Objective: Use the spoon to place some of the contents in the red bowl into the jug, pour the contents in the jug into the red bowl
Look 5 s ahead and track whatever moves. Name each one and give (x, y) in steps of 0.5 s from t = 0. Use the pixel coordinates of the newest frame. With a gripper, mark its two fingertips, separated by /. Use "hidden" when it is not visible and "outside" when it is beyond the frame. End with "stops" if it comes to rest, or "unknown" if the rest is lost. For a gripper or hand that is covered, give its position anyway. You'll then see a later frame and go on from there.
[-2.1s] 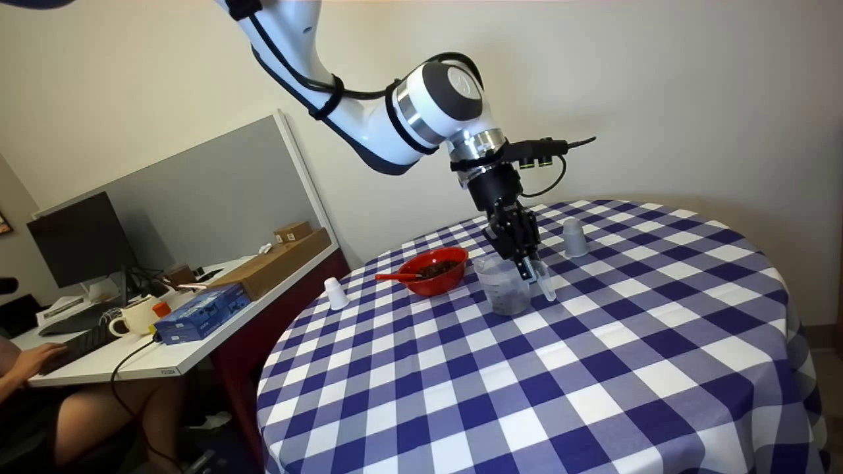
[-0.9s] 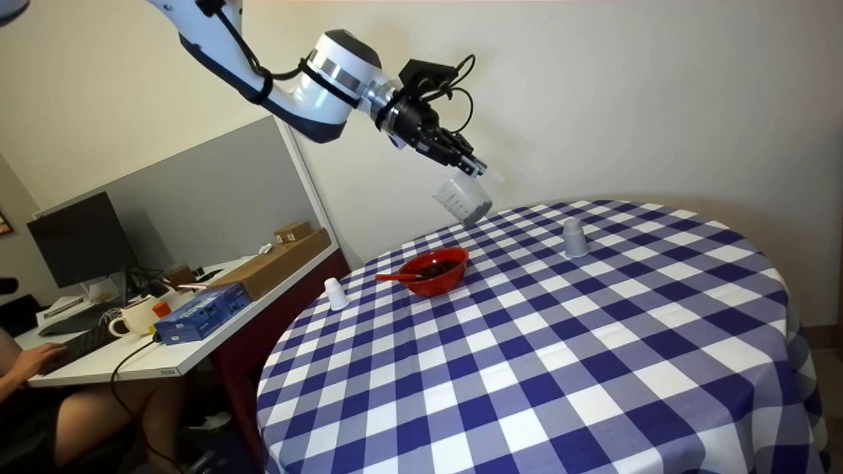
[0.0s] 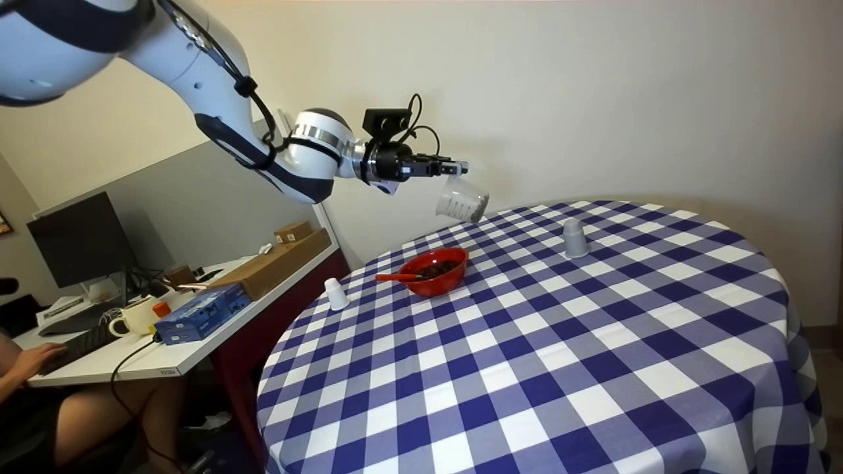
clear plastic measuring jug: (462, 196) (458, 197) (452, 192) (447, 181) (441, 167) (435, 155) (430, 145) (427, 140) (425, 136) (423, 131) (422, 126)
gripper: (467, 166)/(462, 169) (457, 168)/(452, 171) (443, 165)/(438, 168) (432, 153)/(428, 157) (424, 139)/(420, 142) (415, 127)/(412, 131) (408, 118)/(405, 122) (403, 114)/(400, 117) (399, 110)/(396, 114) (396, 106)/(393, 110) (394, 104)/(391, 108)

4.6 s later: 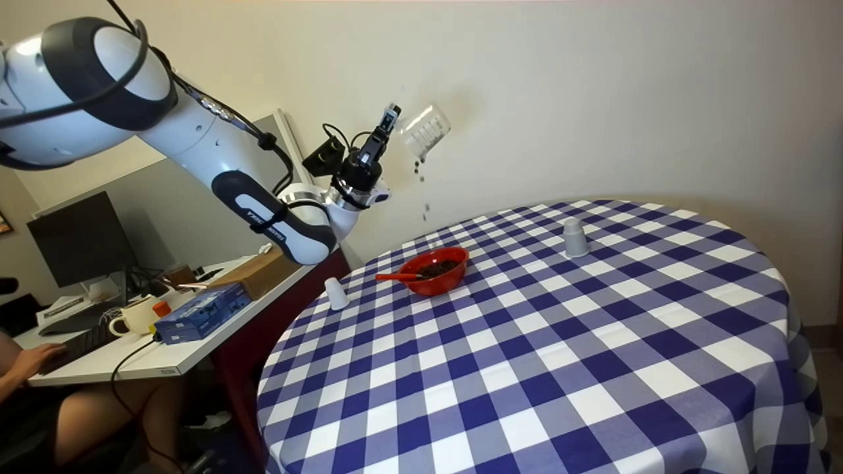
clear plastic measuring jug: (423, 129) (422, 125) (423, 123) (431, 122) (441, 121) (461, 110) (490, 141) (516, 171) (518, 195) (515, 216) (524, 242)
gripper: (395, 105)/(392, 109) (393, 103)/(390, 107) (394, 101)/(391, 105) (404, 98)/(400, 104) (420, 90)/(413, 97) (450, 76)/(441, 85) (492, 112)/(481, 121) (536, 153)/(523, 161) (528, 198)/(513, 202) (531, 214)/(514, 216) (539, 242)/(521, 243)

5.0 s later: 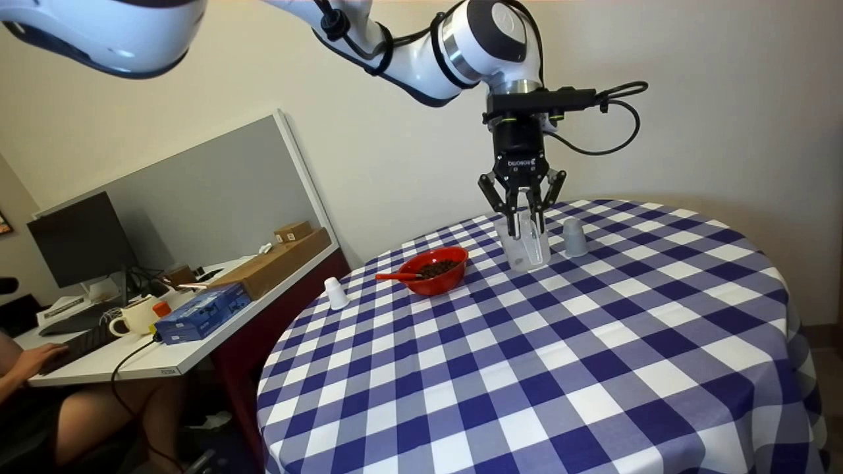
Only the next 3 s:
clear plastic measuring jug: (524, 242) (528, 263) (530, 269) stops
gripper: (539, 242)/(521, 243) (544, 270)/(526, 270) (562, 261)/(520, 263) (535, 223)/(481, 228) (436, 177)/(386, 184) (418, 159)/(377, 168) (439, 143)/(399, 162)

